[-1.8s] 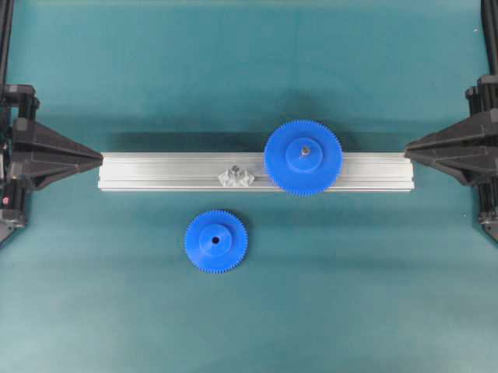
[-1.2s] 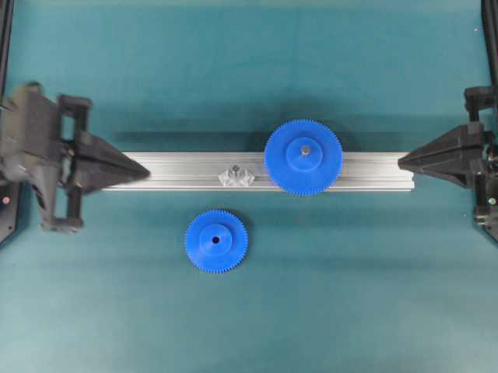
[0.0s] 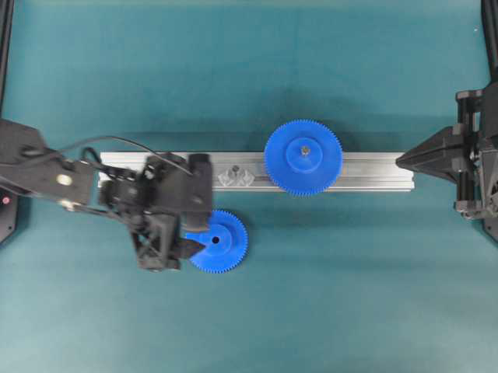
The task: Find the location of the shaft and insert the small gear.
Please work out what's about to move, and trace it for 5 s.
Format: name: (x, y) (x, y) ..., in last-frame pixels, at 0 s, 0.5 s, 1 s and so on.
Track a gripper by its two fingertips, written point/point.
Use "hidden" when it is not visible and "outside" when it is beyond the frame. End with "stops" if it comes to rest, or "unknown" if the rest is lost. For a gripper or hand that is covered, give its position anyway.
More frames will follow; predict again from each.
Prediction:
small blue gear: (216, 241) (216, 241) (216, 241) (216, 241) (216, 241) (216, 241) (223, 218) (235, 180) (235, 175) (237, 171) (238, 169)
robot's left gripper: (218, 201)/(215, 253) (230, 212)/(227, 261) (233, 213)/(229, 262) (232, 215)/(229, 264) (225, 216)/(224, 263) (229, 223)/(227, 258) (247, 208)/(243, 246) (250, 156)/(248, 195) (250, 151)/(248, 189) (251, 156)/(249, 193) (236, 157)/(234, 193)
robot's right gripper: (402, 157)/(402, 156) (409, 156)/(409, 155) (414, 154)/(414, 153) (417, 154)/(417, 153) (418, 155)/(418, 154) (418, 155)/(418, 154) (422, 153)/(422, 152) (425, 155)/(425, 153) (432, 156)/(432, 154) stops

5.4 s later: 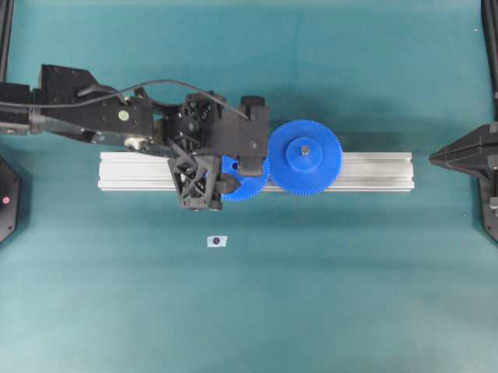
robot's left gripper: (235, 150)/(234, 186) (235, 141)/(233, 177) (235, 141)/(234, 177) (232, 145)/(230, 187) (240, 148)/(237, 191) (243, 137)/(242, 181) (242, 120)/(242, 163) (241, 122)/(242, 164) (246, 114)/(248, 159) (251, 144)/(254, 187) (246, 149)/(248, 191)

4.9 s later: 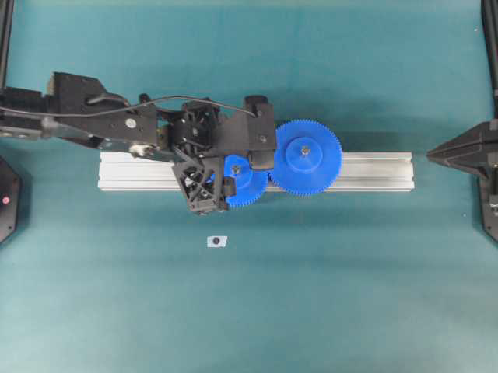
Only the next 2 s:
robot's left gripper: (246, 151)/(249, 192) (243, 121)/(246, 168) (232, 138)/(232, 187) (216, 144)/(216, 193) (203, 147)/(204, 194)

